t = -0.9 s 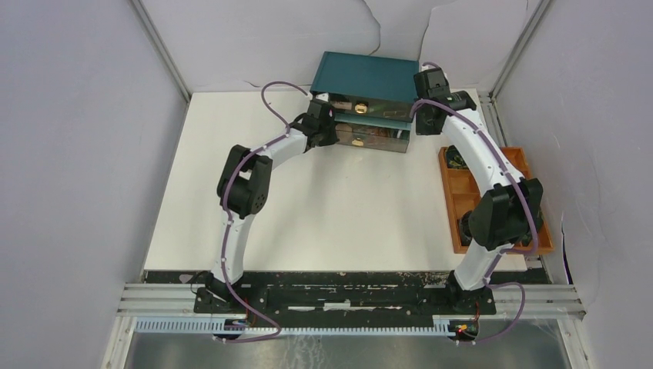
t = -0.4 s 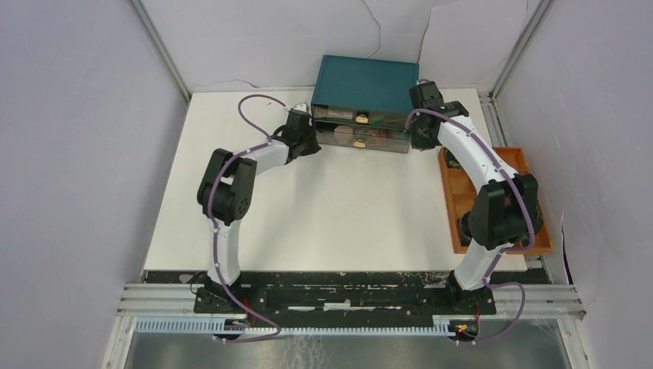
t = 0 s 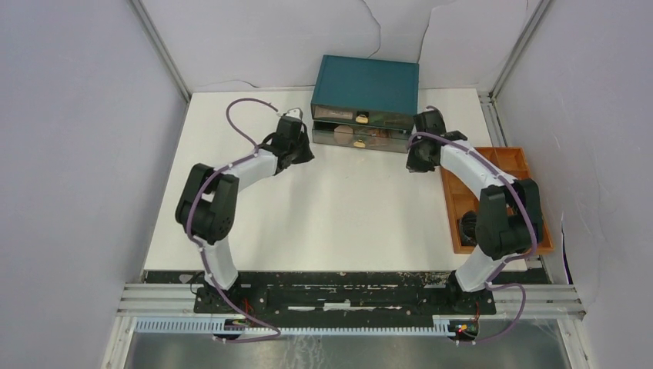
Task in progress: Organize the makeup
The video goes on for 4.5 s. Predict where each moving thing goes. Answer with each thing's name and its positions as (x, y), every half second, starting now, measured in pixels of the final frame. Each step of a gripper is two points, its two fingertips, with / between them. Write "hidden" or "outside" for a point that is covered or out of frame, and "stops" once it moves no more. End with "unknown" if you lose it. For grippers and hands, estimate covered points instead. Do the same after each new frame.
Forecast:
robot's left gripper: (311, 155)/(311, 155) (290, 180)/(290, 180) (287, 187)/(287, 187) (285, 188)/(285, 188) (280, 191)/(282, 190) (249, 179)/(275, 178) (218, 186)/(245, 181) (227, 181)/(253, 178) (232, 176)/(258, 176) (232, 175)/(257, 174)
robot's right gripper: (411, 169)/(411, 169) (398, 157)/(398, 157) (398, 154)/(398, 154) (394, 143)/(394, 143) (395, 145)/(395, 145) (409, 157)/(438, 163) (418, 174)/(448, 175) (423, 179)/(453, 180) (428, 178)/(457, 178) (434, 175)/(463, 178)

